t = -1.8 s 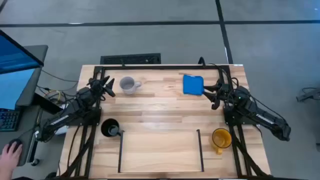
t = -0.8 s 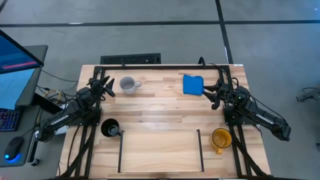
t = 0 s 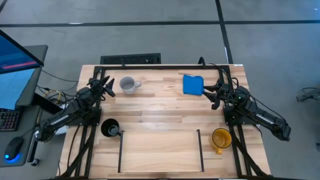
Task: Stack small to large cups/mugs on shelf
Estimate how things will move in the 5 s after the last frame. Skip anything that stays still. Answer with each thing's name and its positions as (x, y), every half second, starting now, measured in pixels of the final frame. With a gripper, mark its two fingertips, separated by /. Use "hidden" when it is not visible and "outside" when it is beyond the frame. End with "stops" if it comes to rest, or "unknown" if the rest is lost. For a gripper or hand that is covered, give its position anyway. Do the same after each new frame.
robot's left gripper: (110, 76)/(114, 79) (110, 76)/(114, 79) (110, 76)/(114, 79) (110, 76)/(114, 78) (110, 76)/(114, 78) (109, 76)/(114, 78) (110, 76)/(114, 78) (110, 76)/(114, 78) (110, 76)/(114, 78) (112, 76)/(116, 79) (116, 80)/(119, 83)

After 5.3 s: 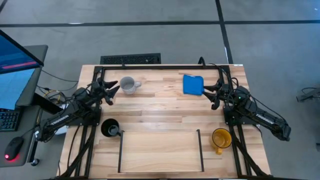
robot's left gripper: (118, 81)/(120, 86) (110, 81)/(111, 87) (108, 86)/(108, 92) (106, 90)/(106, 93) (104, 83)/(103, 83) (111, 85)/(111, 85) (110, 88)/(110, 88) (111, 87)/(109, 90) (113, 88)/(112, 94) (111, 98)/(109, 103) (113, 109)/(111, 115)

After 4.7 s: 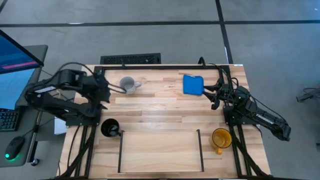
robot's left gripper: (110, 103)/(108, 109) (114, 112)/(113, 117) (115, 115)/(114, 120) (119, 115)/(118, 121) (118, 119)/(116, 124) (118, 121)/(116, 127) (122, 124)/(120, 130) (115, 120)/(115, 126) (117, 120)/(117, 125) (118, 120)/(118, 126) (121, 125)/(120, 130)

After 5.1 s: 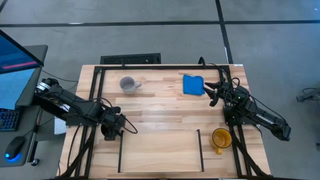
black mug: (110, 128) (110, 128) (110, 127) (109, 122) (109, 117) (110, 112) (110, 107) stops
robot's left gripper: (120, 126)/(119, 131) (117, 123)/(116, 129) (110, 121)/(110, 127) (104, 119)/(105, 124) (107, 114)/(109, 118) (112, 107)/(114, 111) (113, 102)/(116, 106) (116, 99)/(118, 103) (114, 104)/(117, 107) (112, 114)/(117, 114) (117, 122)/(122, 121)

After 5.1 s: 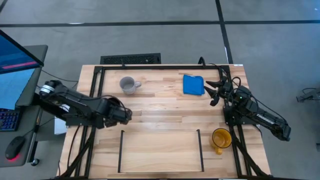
black mug: (111, 106) (111, 106) (111, 106) (111, 106) (111, 106) (112, 106) (112, 105) (112, 104) (113, 102) (116, 101) (128, 108)
robot's left gripper: (116, 124)/(121, 123) (116, 121)/(121, 118) (115, 118)/(120, 116) (115, 119)/(120, 116) (116, 118)/(120, 115) (116, 115)/(118, 114) (114, 115)/(116, 114) (114, 114)/(116, 114) (112, 112)/(114, 112) (113, 110)/(116, 110) (119, 113)/(121, 112)

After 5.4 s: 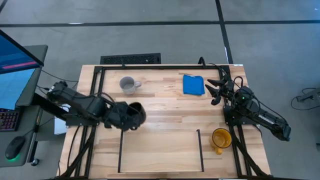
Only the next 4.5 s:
black mug: (137, 113) (137, 123) (138, 134) (137, 138) (136, 141) (135, 143) stops
robot's left gripper: (131, 125)/(134, 125) (134, 141)/(136, 141) (130, 147)/(132, 147) (129, 153)/(132, 154) (130, 156)/(132, 156) (130, 157)/(132, 157) (128, 160)/(132, 160) (132, 161)/(136, 161) stops

